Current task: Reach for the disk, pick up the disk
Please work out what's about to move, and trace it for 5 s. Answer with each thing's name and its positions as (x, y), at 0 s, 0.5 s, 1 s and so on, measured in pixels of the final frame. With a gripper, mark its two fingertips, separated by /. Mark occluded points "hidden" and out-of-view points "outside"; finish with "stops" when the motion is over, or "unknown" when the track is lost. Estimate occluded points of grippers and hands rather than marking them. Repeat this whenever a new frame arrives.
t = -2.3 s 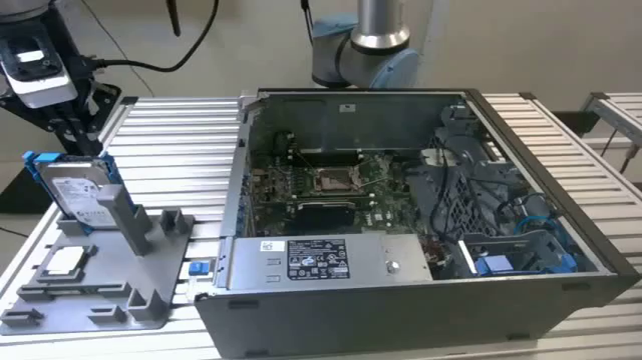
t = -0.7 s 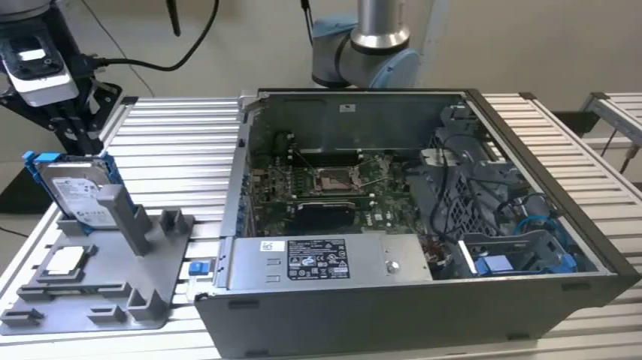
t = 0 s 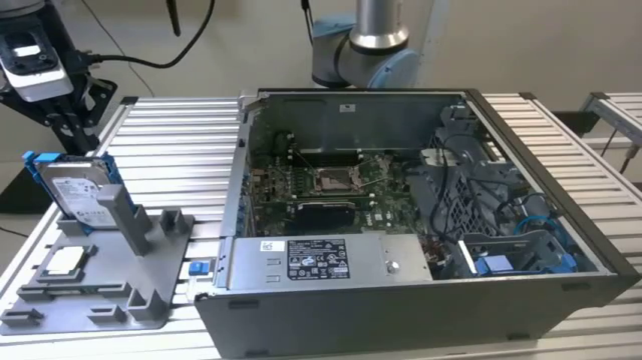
gripper: (90, 148)/(90, 148) (76, 147)/(76, 147) (62, 145)/(62, 145) (53, 145)/(53, 145) (47, 145)/(47, 145) (43, 146)/(43, 146) stops

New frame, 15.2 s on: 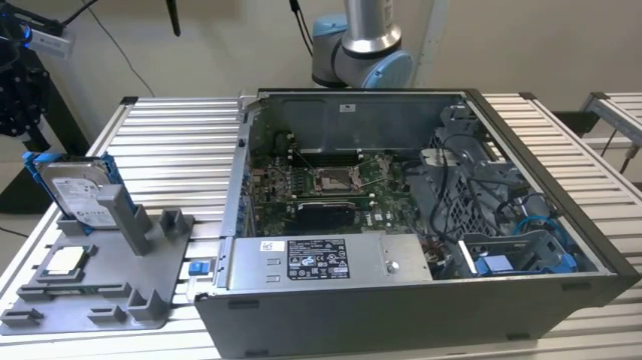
gripper: (47, 140)/(28, 156) (55, 126)/(12, 163) (57, 127)/(14, 165) (60, 131)/(19, 168) (63, 135)/(25, 173) (66, 139)/(29, 177) (67, 142)/(32, 180) (68, 142)/(33, 180) (68, 143)/(33, 181) (69, 144)/(34, 182) (71, 148)/(37, 186)

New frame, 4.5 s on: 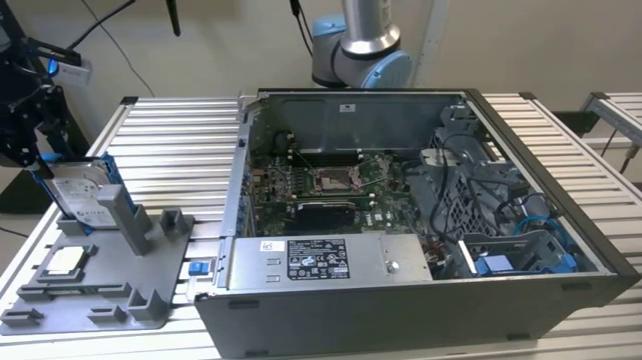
gripper: (69, 144)/(34, 182) (71, 148)/(37, 186) (73, 152)/(39, 191) (74, 157)/(42, 196) (75, 162)/(44, 200) (78, 166)/(48, 205) (80, 168)/(52, 208) stops

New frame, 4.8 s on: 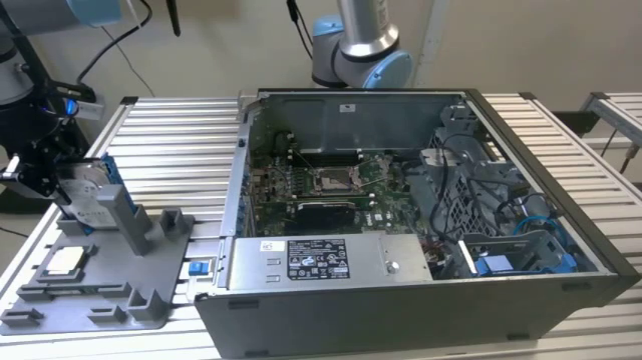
gripper: (82, 171)/(55, 210) (83, 171)/(56, 210) (74, 195)/(74, 195) stops

